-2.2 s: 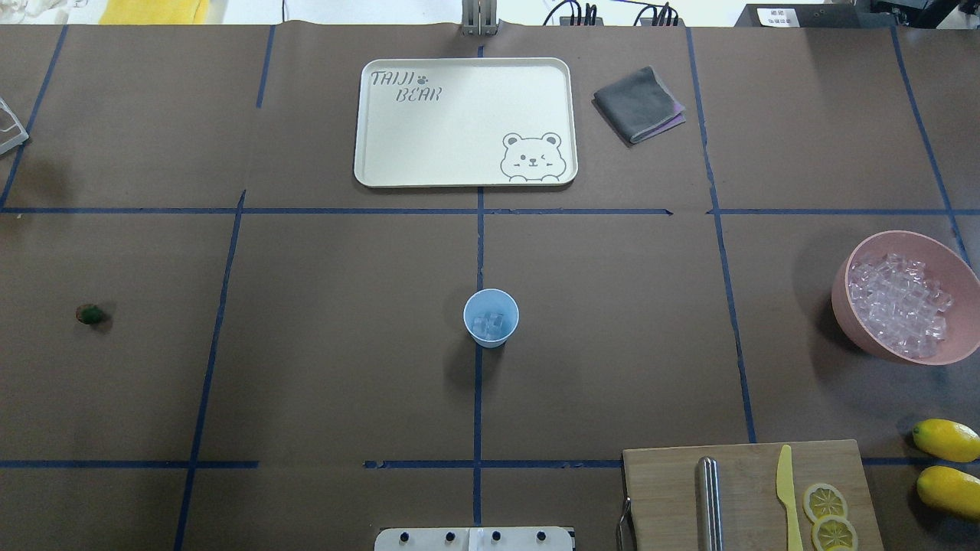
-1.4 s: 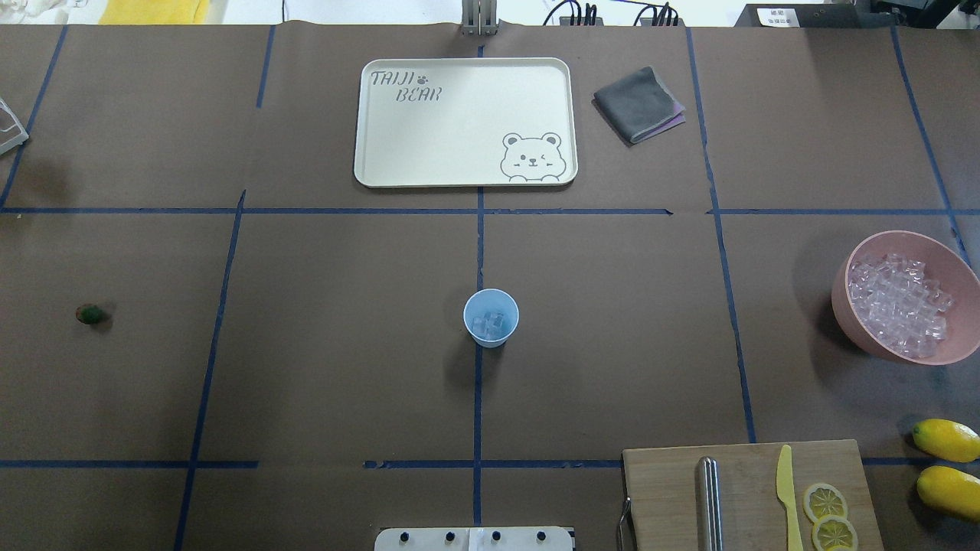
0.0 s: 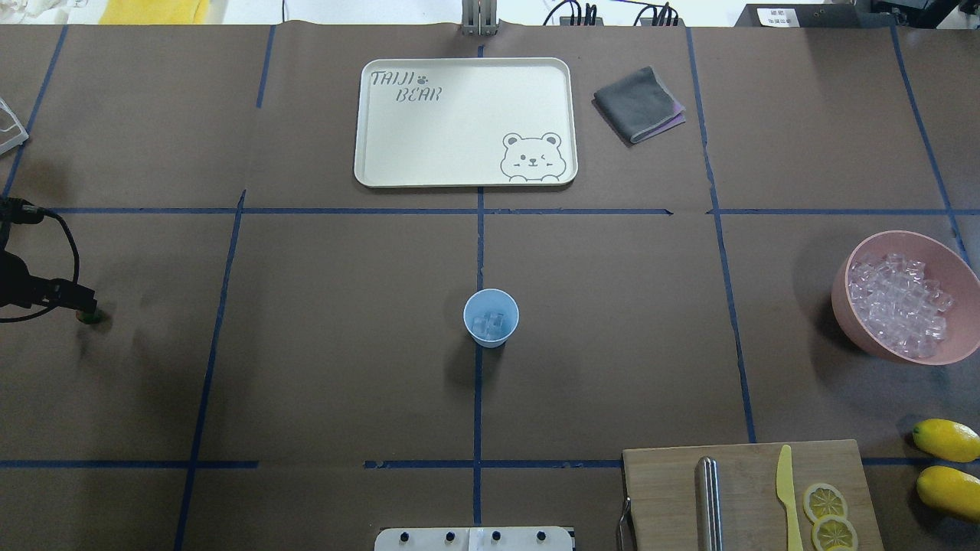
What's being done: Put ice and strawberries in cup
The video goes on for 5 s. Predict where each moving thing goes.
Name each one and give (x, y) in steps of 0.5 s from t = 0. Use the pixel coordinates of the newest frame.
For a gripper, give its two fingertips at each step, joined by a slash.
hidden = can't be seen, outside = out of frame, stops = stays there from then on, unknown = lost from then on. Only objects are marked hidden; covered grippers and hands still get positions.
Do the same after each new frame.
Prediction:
red strawberry with green top: (90, 314) (90, 314) (90, 314) (90, 314) (92, 312) (81, 297) (80, 266) (158, 240) (269, 239) (377, 257) (450, 281)
robot's left gripper: (37, 302)/(94, 308) (45, 306)/(99, 313) (63, 307)/(116, 311) (82, 310)/(120, 313) (91, 311)/(111, 313) (82, 289)/(103, 290) (66, 267)/(89, 269) (147, 220)/(173, 223) (266, 239)/(293, 242) (375, 254)/(401, 255) (452, 277)/(476, 276)

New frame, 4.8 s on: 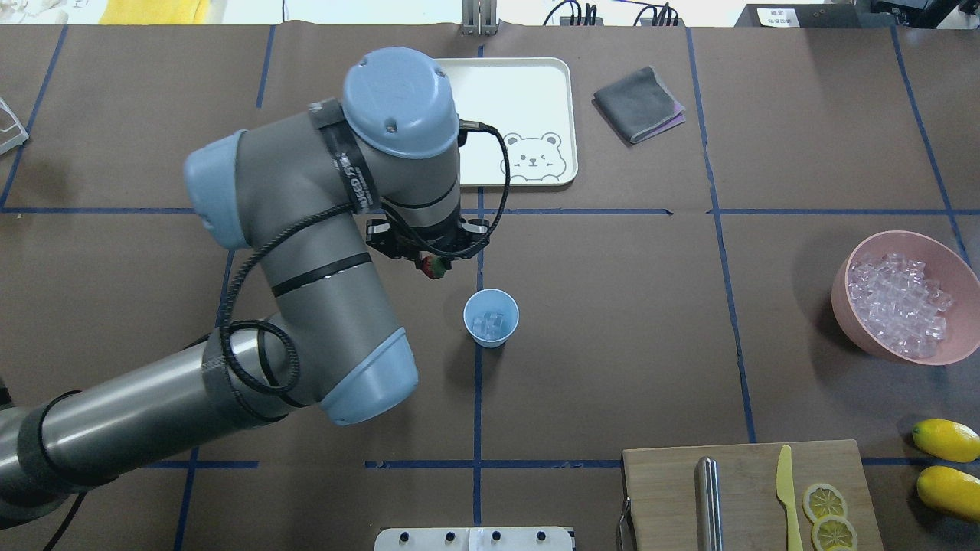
red strawberry with green top: (433, 266) (468, 296) (482, 317) stops
robot's left gripper: (420, 264)/(445, 264) (467, 299)/(490, 298) (468, 305)/(499, 304) (421, 286)/(484, 285) (227, 231)/(293, 242) (41, 186)/(106, 206) outside outside outside stops

